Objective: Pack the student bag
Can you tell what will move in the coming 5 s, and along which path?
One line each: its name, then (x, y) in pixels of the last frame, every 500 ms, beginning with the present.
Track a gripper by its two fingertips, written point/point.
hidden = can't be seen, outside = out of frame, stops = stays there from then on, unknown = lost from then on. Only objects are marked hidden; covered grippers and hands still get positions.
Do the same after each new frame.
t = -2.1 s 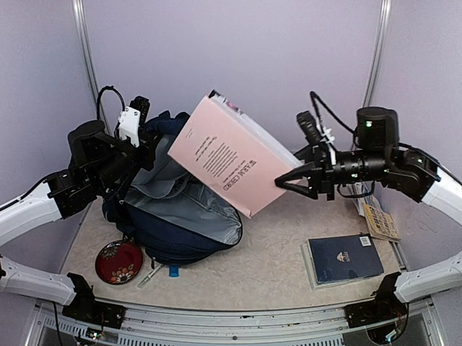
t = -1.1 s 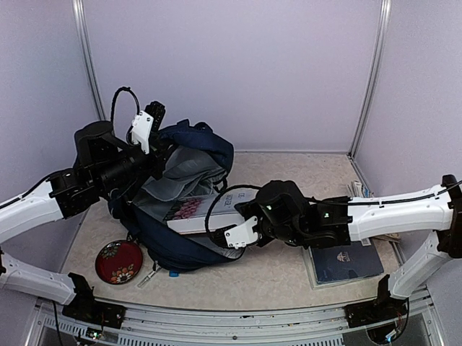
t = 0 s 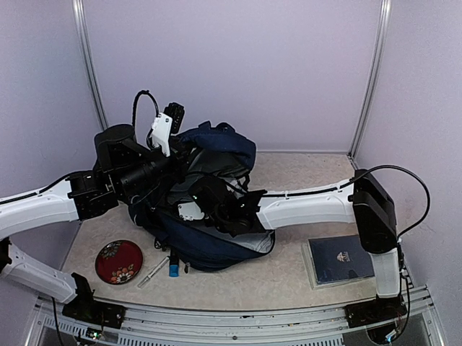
navy book with crest: (345, 258) (345, 258) (345, 258) (345, 258) (345, 258) (345, 258) (345, 258) (326, 257) (301, 255) (288, 254) (281, 254)
robot's left gripper: (200, 142)/(202, 143) (190, 133)/(192, 134) (192, 138)/(195, 139) (194, 141)/(196, 141) (196, 140)/(198, 141) (188, 138)/(190, 138) (188, 139)/(190, 140) (188, 140)/(190, 140) (185, 138)/(187, 138) stops
robot's right gripper: (212, 208)/(208, 183) (203, 233)/(207, 194) (221, 218)/(233, 201) (225, 212)/(236, 203) (212, 229)/(222, 217) (296, 222)/(322, 221) (348, 232)/(373, 247) (361, 235)/(384, 249) (318, 230)/(338, 243) (299, 233)/(324, 241) (300, 238)/(316, 250)

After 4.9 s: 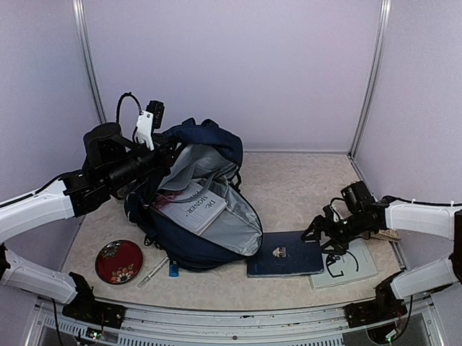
thick pink and white book: (191, 206) (173, 206) (175, 205) (174, 205) (166, 203) (167, 203) (172, 225) (177, 241) (167, 226) (160, 222) hidden
navy backpack: (193, 199) (180, 200) (181, 200) (180, 200) (176, 200) (178, 205) (185, 230) (184, 242) (167, 219) (161, 228) (163, 231)
navy book with crest: (284, 254) (259, 253) (266, 245) (264, 245) (249, 242) (249, 241) (248, 245) (251, 252) (251, 255) stops
robot's left gripper: (184, 138)/(186, 139) (184, 143)/(186, 144) (184, 145)/(186, 145) (185, 145)/(187, 146) (186, 146)/(188, 147) (192, 153)/(201, 159) (226, 192)/(242, 232) (219, 200)/(242, 233) (201, 160)/(228, 185) (156, 195)/(183, 215) (155, 186)/(178, 206)
robot's right gripper: (302, 238)/(319, 250) (283, 238)/(295, 250) (284, 227)/(303, 234) (277, 232)/(296, 237) (268, 209)/(278, 220) (267, 209)/(277, 220) (267, 215)/(277, 225) (269, 223)/(280, 232) (272, 228)/(282, 236) (270, 227)/(280, 235) (269, 225)/(280, 233)

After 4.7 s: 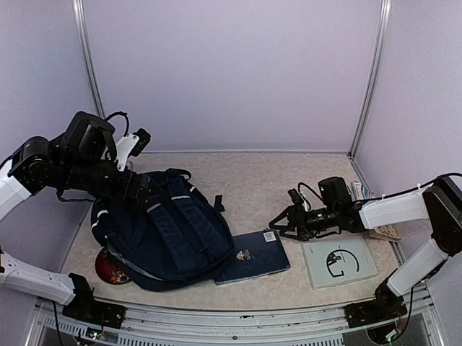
navy backpack: (162, 231) (163, 231) (162, 229) (161, 226) (160, 224) (160, 224) (160, 223) (160, 218) (162, 209) stops
navy book with crest: (250, 257) (250, 257) (250, 257) (249, 256) (246, 250) (244, 249) (245, 253) (245, 253) (246, 253) (261, 248) (284, 253)
robot's left gripper: (137, 182)/(163, 195) (209, 229)/(229, 266) (218, 263)/(220, 298) (218, 253)/(220, 280) (223, 252)/(225, 278) (225, 250)/(230, 277) (217, 279)/(229, 300) (190, 277)/(209, 289) (205, 266)/(223, 276) (226, 278)/(243, 291) (257, 280)/(271, 292)
robot's right gripper: (270, 226)/(280, 234) (272, 227)/(285, 233) (271, 240)/(286, 243) (268, 241)/(282, 245) (269, 232)/(279, 241) (268, 233)/(280, 242) (269, 239)/(285, 245) (271, 239)/(287, 243) (267, 245)/(282, 249) (276, 229)/(291, 233) (306, 249)/(328, 253)

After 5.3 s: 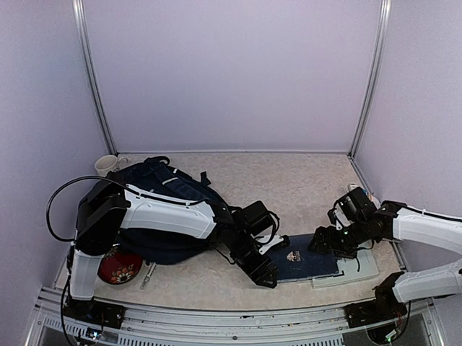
thick pink and white book: hidden hidden hidden hidden hidden hidden hidden hidden hidden (193, 206) (221, 206)
navy backpack: (163, 209) (163, 209) (163, 209) (163, 209) (163, 209) (163, 209) (163, 209) (161, 209) (170, 208) (184, 207) (230, 196)
navy book with crest: (300, 257) (303, 254) (306, 253) (304, 253) (302, 248) (305, 242) (312, 234) (316, 228) (309, 218) (299, 203) (266, 203)
white pen: (150, 272) (150, 272) (150, 272) (150, 272) (150, 272) (150, 272) (150, 272) (150, 272) (153, 272) (158, 271) (161, 271)
robot's left gripper: (261, 274)/(275, 287) (266, 272)/(279, 285) (269, 270)/(282, 283) (269, 270)/(282, 283) (265, 272)/(278, 285) (266, 269)/(280, 283) (286, 230)/(301, 260) (203, 219)/(223, 243) (207, 229)/(208, 231) (221, 183)/(224, 185) (246, 141)/(249, 143)
robot's right gripper: (308, 249)/(332, 254) (313, 239)/(336, 247) (316, 233)/(339, 242) (312, 229)/(331, 237) (312, 220)/(322, 226) (315, 230)/(318, 232) (325, 214)/(328, 216) (327, 216)/(330, 217) (327, 215)/(330, 217) (321, 195)/(322, 197) (282, 192)/(284, 195)

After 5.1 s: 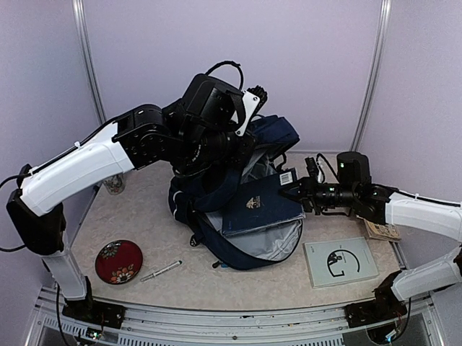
navy backpack: (238, 194) (239, 192) (241, 195) (240, 193) (235, 189) (232, 190) (235, 204) (233, 203) (230, 201) (227, 198) (222, 192)
navy book with crest: (261, 203) (276, 202) (262, 194) (234, 196) (222, 203) (219, 202) hidden hidden hidden hidden hidden
pale green book with letter G: (340, 262) (340, 262) (340, 262) (340, 262) (340, 262) (340, 262) (340, 262) (340, 262) (331, 265) (309, 274) (297, 272)
robot's left gripper: (248, 139)/(252, 141) (249, 132)/(252, 134) (256, 137)/(260, 140) (252, 130)/(255, 132) (245, 134)/(249, 136) (221, 131)/(226, 133) (280, 212)/(297, 247) (296, 274)/(306, 294) (286, 272)/(299, 289) (268, 266)/(283, 279) (266, 241)/(282, 250)
robot's right gripper: (280, 191)/(282, 195) (295, 193)/(297, 196) (277, 180)/(280, 184) (225, 192)/(241, 203) (239, 198)/(268, 198) (326, 237)/(353, 241) (345, 228)/(369, 239) (350, 233)/(373, 244) (338, 230)/(356, 242) (316, 246)/(337, 258) (310, 257)/(330, 266)

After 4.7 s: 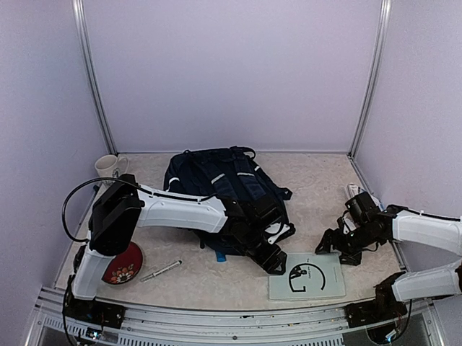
navy backpack: (227, 197) (218, 187) stops
pale green book with letter G: (306, 276) (289, 268) (287, 265) (281, 260) (278, 259) (278, 258) (277, 256) (286, 241) (285, 228) (290, 226) (310, 244)
robot's left gripper: (268, 261)/(283, 272) (263, 241)/(278, 250) (253, 252)/(268, 262) (257, 253)/(272, 261) (244, 237)/(262, 247) (240, 254)/(257, 265) (243, 256)/(260, 263) (256, 256)/(274, 257) (265, 255)/(282, 256) (264, 247)/(280, 248) (269, 234)/(288, 239)
robot's right gripper: (315, 251)/(336, 261) (311, 259)/(332, 268) (309, 263)/(326, 275) (303, 248)/(318, 260) (300, 244)/(318, 256) (298, 253)/(317, 264) (292, 248)/(312, 258) (298, 213)/(319, 221) (287, 182)/(305, 192) (257, 189)/(276, 197) (259, 213)/(278, 219)

